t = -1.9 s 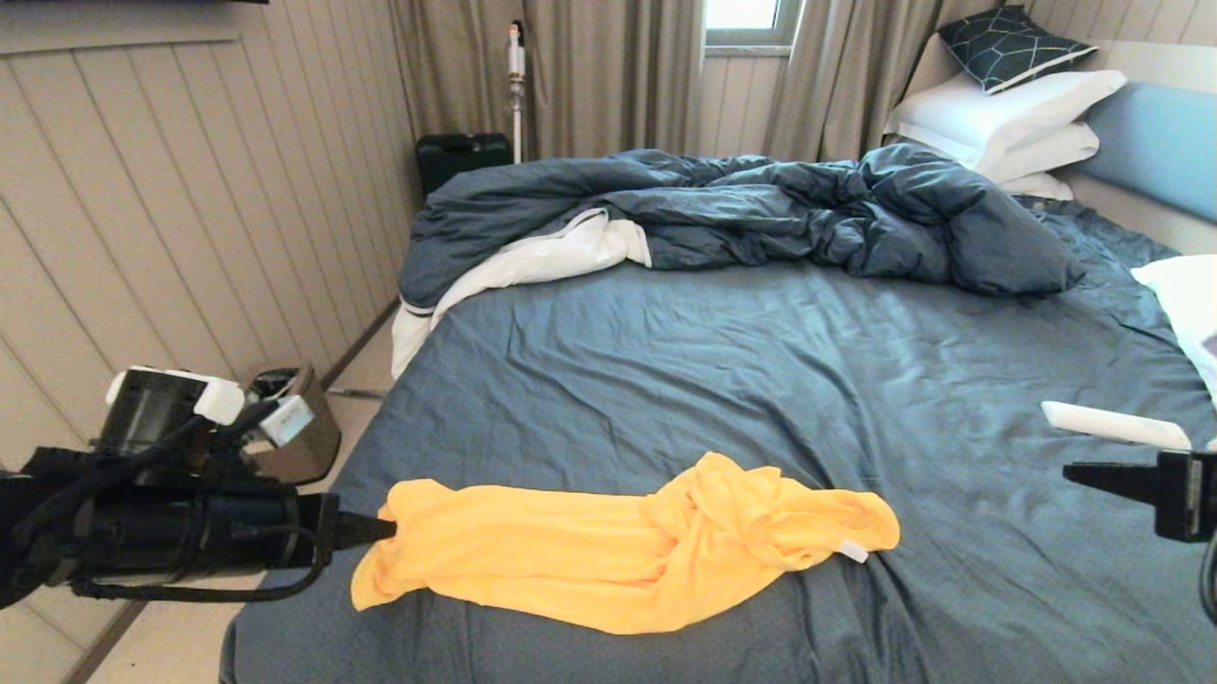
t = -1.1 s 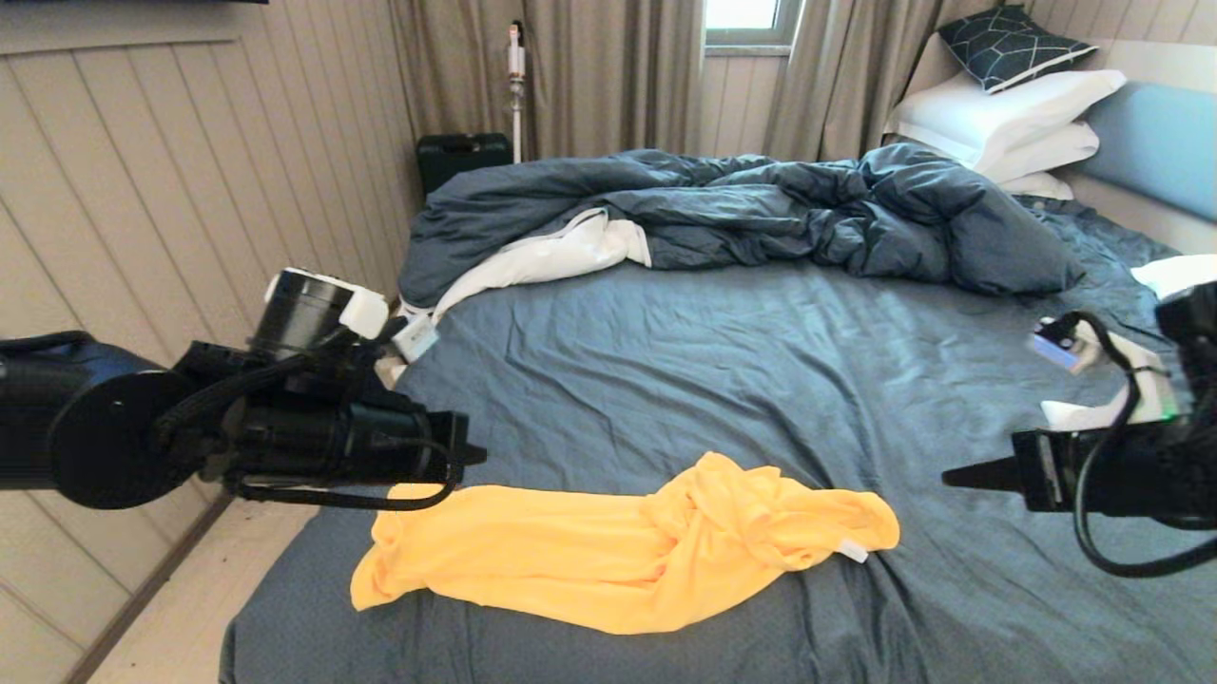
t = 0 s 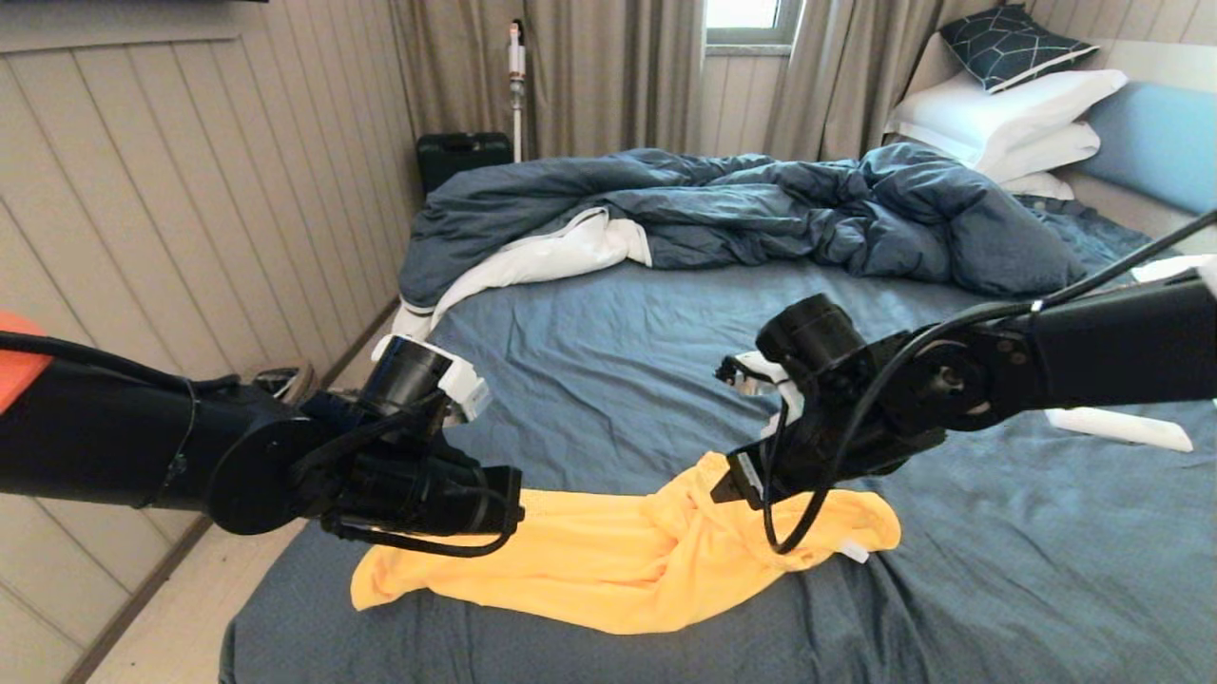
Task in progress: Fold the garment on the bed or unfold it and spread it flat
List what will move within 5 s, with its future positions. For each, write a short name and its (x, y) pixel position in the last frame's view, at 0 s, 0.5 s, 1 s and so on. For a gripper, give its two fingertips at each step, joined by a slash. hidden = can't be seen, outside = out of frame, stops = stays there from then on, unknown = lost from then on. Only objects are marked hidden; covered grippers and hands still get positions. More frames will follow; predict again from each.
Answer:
yellow garment: (631, 543) (631, 543) (631, 542) (642, 548) (662, 565) (674, 578) stops
robot's right gripper: (718, 497)/(770, 475) (691, 503)/(756, 473) (715, 503)/(744, 489) (771, 536)/(774, 534) (862, 664)/(865, 662) outside (829, 638)/(897, 589) (800, 599)/(841, 575) (835, 633)/(838, 632) outside (926, 638)/(929, 636)

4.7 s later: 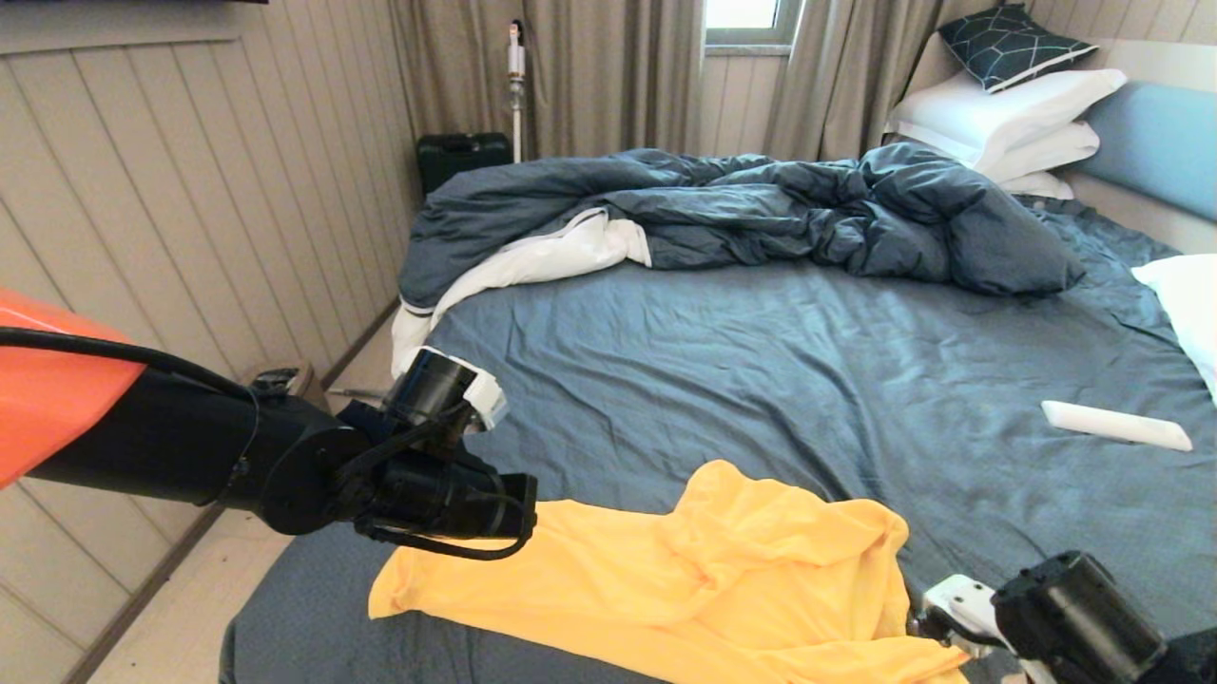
robot's left gripper: (527, 522)/(528, 522) (526, 522)/(528, 522) (526, 522)/(528, 522) (527, 523)/(529, 522) (531, 514)/(533, 514) (550, 511)/(552, 511) (567, 527)/(569, 527) (574, 534)/(575, 534) (576, 530)/(577, 530) (572, 511)/(574, 511) (536, 522)/(538, 522)
robot's right gripper: outside (909, 605)/(912, 603) (910, 651)/(913, 649) outside/(980, 679) (873, 630)/(882, 625) (792, 619)/(795, 618) (792, 643)/(794, 641) outside outside (799, 567)/(811, 561) (720, 536)/(773, 513)

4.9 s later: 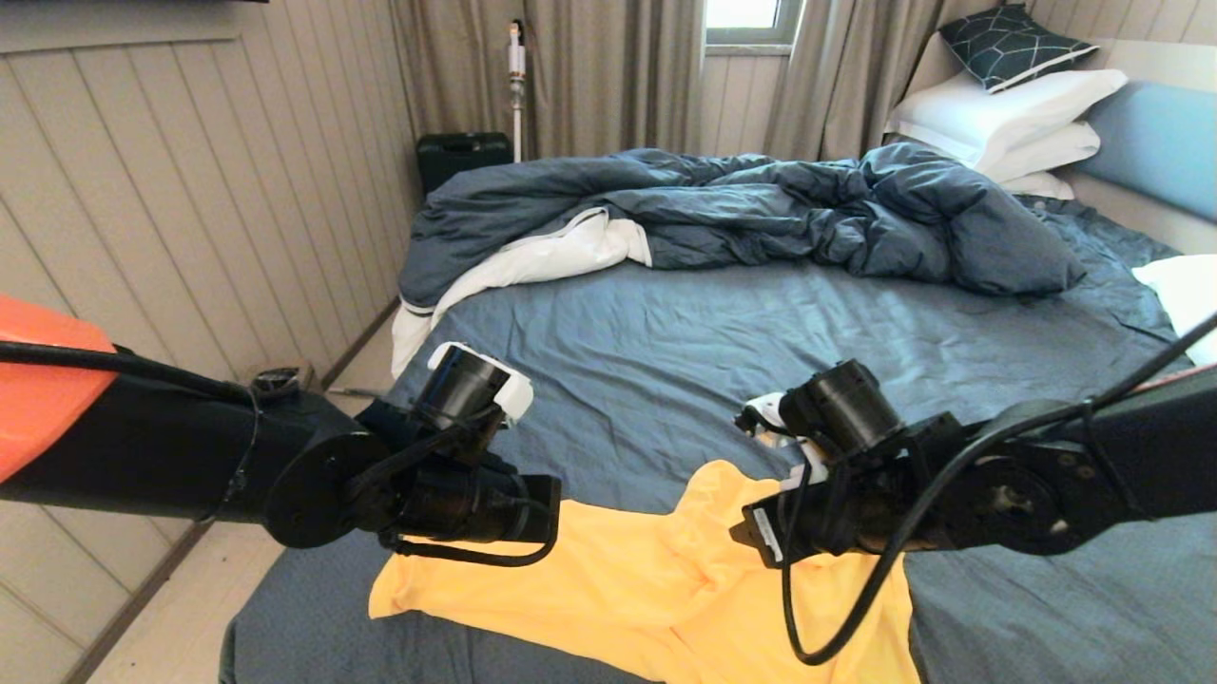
yellow garment: (685, 591) (685, 591) (685, 591) (685, 588) (687, 579) (691, 571) stops
robot's left gripper: (541, 519)/(543, 519) (534, 521)/(536, 521) (535, 521)/(537, 521) (535, 526)/(536, 526) (538, 517)/(539, 517) (540, 500)/(542, 500) (544, 503)/(546, 503) (545, 501)/(547, 501) (547, 502)/(549, 502) (563, 494)/(565, 494) (606, 547)/(608, 548)
robot's right gripper: (737, 534)/(784, 514) (689, 507)/(752, 482) (686, 512)/(738, 491) (710, 473)/(713, 473) (741, 409)/(744, 409) (791, 396)/(794, 396) (800, 405)/(803, 405) (785, 390)/(828, 391) (788, 386)/(855, 388) (811, 380)/(851, 383) (829, 411)/(832, 411)

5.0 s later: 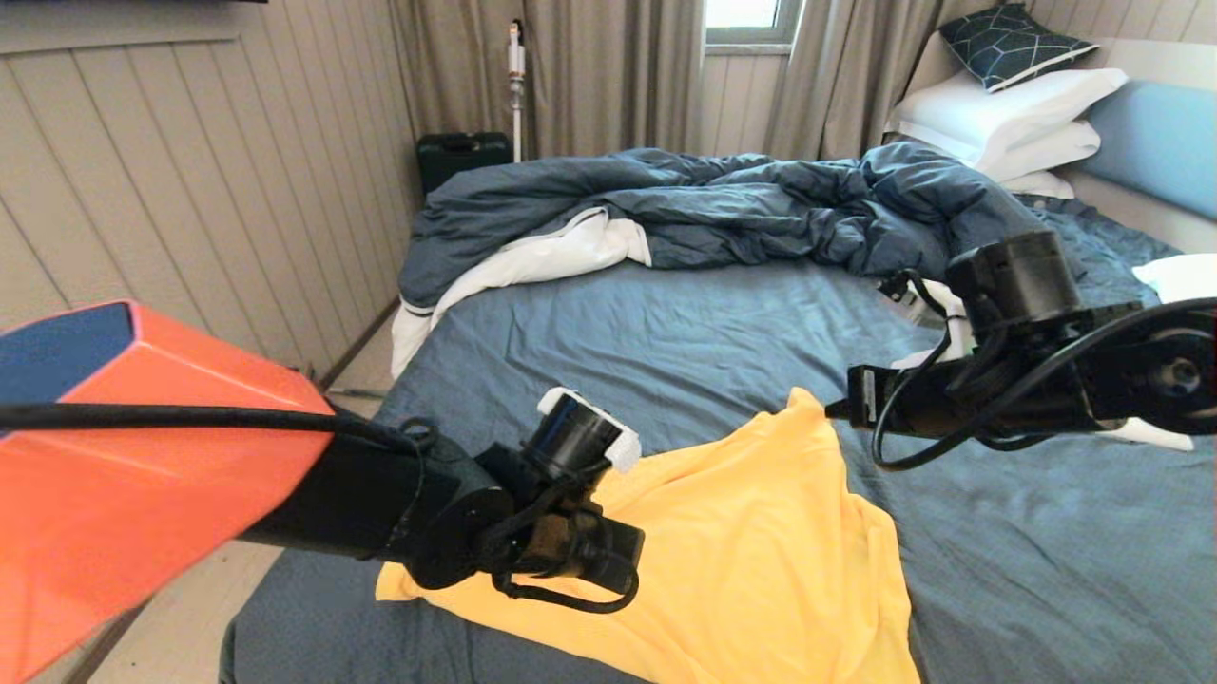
yellow garment: (692, 564) (692, 564) (687, 559) (682, 556) (676, 552) (672, 548) stops
robot's left gripper: (606, 547)/(608, 548) (586, 549)/(587, 550) (516, 501)/(518, 502) (519, 460)/(520, 460) (506, 451)/(508, 452) (480, 438)/(481, 438) (493, 423)/(495, 423) (489, 416)/(491, 417) (487, 414)/(488, 415) (481, 419)/(482, 419) (455, 455)/(457, 456)
robot's right gripper: (829, 411)/(832, 411) (837, 414)/(839, 414) (831, 429)/(833, 429) (826, 435)/(828, 436) (825, 444)/(828, 444) (821, 450)/(824, 450) (821, 453)/(823, 454) stops

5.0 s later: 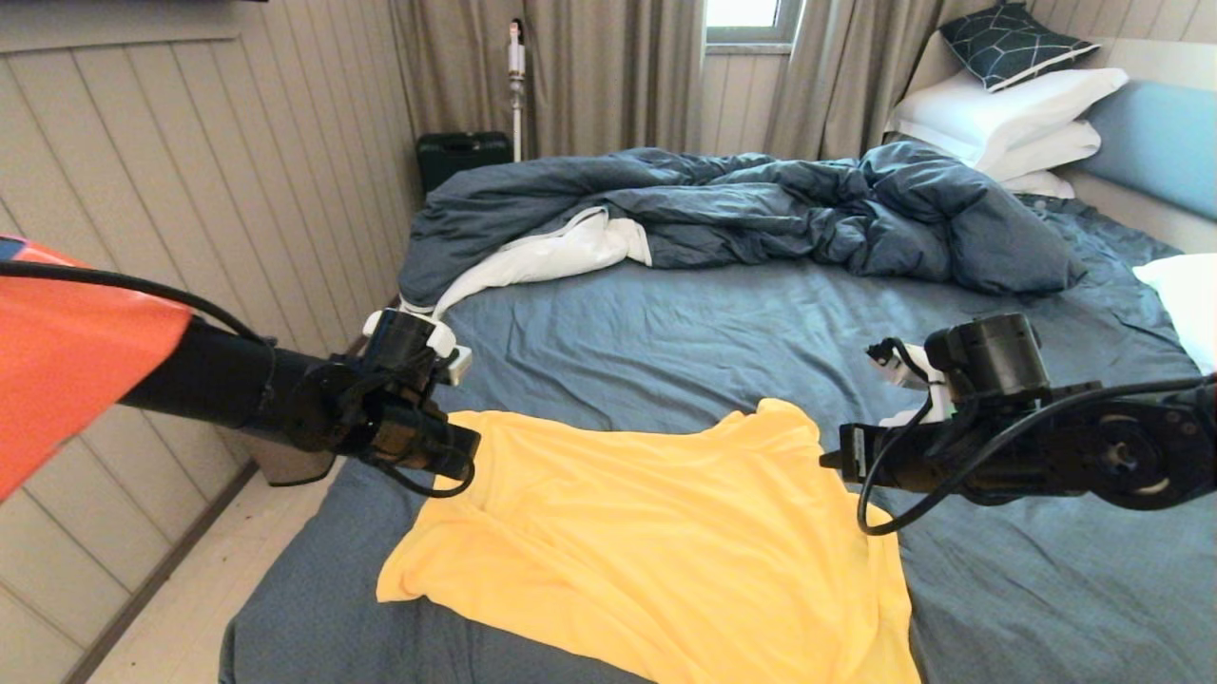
yellow garment: (667, 545) (667, 545) (667, 545) (667, 545) (667, 546) (667, 548) (663, 553) (659, 559) (652, 570) stops
robot's left gripper: (455, 455)/(457, 456) (480, 527)/(496, 530) (470, 522)/(529, 535) (435, 497)/(508, 509) (427, 510)/(504, 523) (437, 517)/(453, 520) (414, 575)/(416, 576) outside outside outside (330, 560)/(429, 570)

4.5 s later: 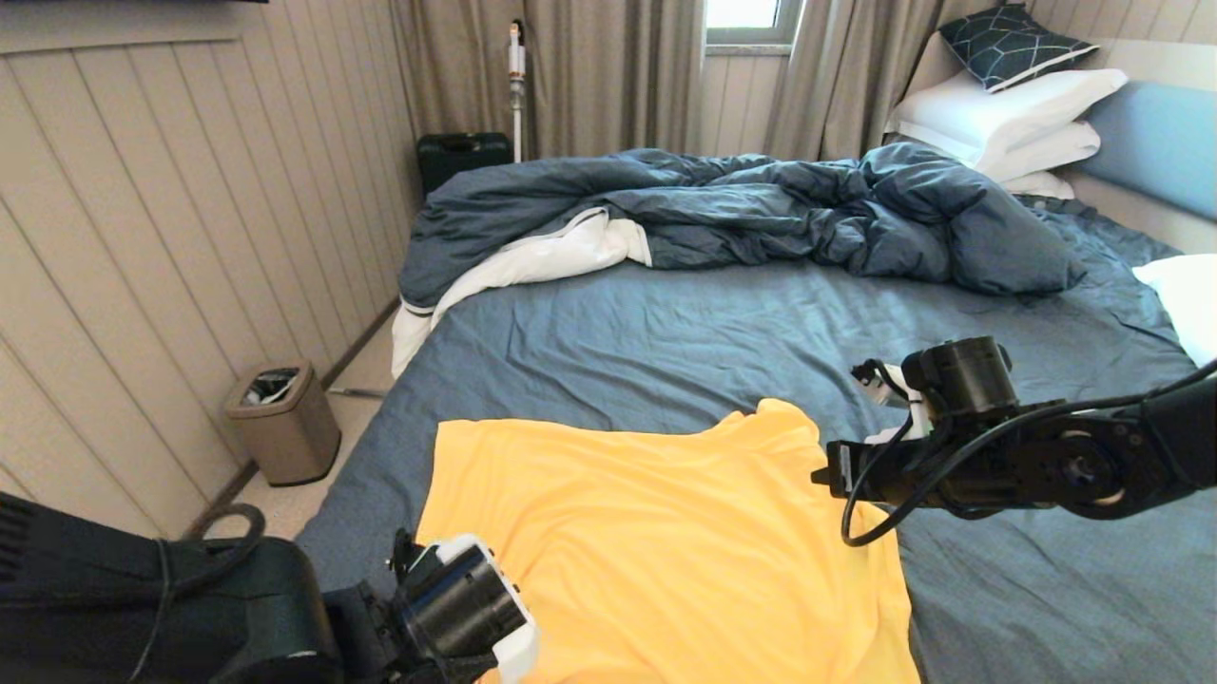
yellow garment: (650, 574) (650, 574) (650, 574) (650, 574) (650, 574) (650, 574) (649, 571) (648, 569) (646, 566) (638, 554) (635, 550)
robot's left gripper: outside (332, 569)/(430, 581) (402, 455)/(438, 450) (437, 422)/(439, 422) (411, 426)/(448, 418) (412, 447)/(468, 434) (424, 448)/(476, 435) (449, 438)/(450, 437) (452, 401)/(453, 401) (449, 362)/(450, 362) (443, 351)/(444, 351)

